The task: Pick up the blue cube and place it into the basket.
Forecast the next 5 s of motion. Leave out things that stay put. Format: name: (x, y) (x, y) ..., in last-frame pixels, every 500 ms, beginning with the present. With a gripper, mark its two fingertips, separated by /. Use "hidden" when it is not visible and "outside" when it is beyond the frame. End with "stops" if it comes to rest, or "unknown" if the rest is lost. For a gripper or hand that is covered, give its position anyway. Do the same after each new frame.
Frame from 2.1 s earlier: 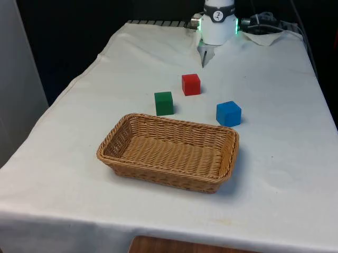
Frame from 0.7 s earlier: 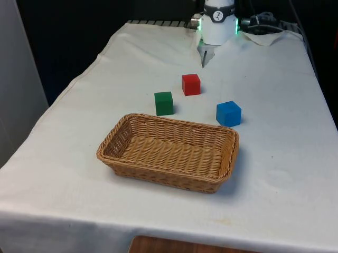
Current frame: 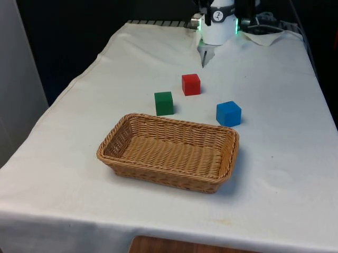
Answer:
blue cube: (229, 114) (229, 114) (229, 114) (229, 114) (229, 114) (229, 114) (229, 114) (229, 114) (229, 114) (227, 114) (228, 104)
black two-finger gripper: (209, 25)/(249, 17) (222, 47)/(260, 38) (222, 63)/(258, 54) (223, 79)/(257, 70) (222, 95)/(255, 86) (221, 107)/(253, 98) (219, 110)/(250, 102) (216, 114)/(246, 106) (212, 118)/(242, 110) (218, 120)/(236, 113) (218, 110)/(237, 103)

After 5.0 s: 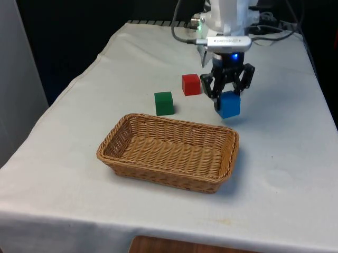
blue cube: (228, 104) (227, 90) (217, 80) (214, 87) (210, 94) (202, 99) (186, 108) (175, 111) (169, 120) (167, 132) (170, 146)
black two-finger gripper: (218, 110)/(237, 103) (216, 95)/(236, 89) (206, 85)/(228, 78) (202, 92)/(225, 86) (198, 99)/(221, 93) (190, 103)/(214, 100) (174, 112)/(199, 110) (163, 114)/(187, 113) (157, 123)/(182, 123) (155, 135)/(180, 135) (158, 149)/(183, 149)

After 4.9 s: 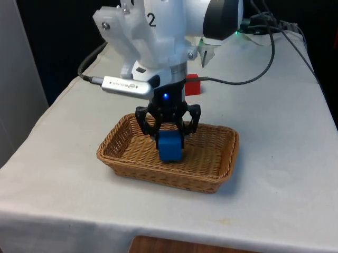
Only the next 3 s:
black two-finger gripper: (157, 149)/(183, 148) (158, 151)/(183, 150) (157, 150)/(184, 149) (153, 148)/(189, 147) (149, 143)/(191, 142) (149, 121)/(193, 120) (149, 107)/(194, 105)

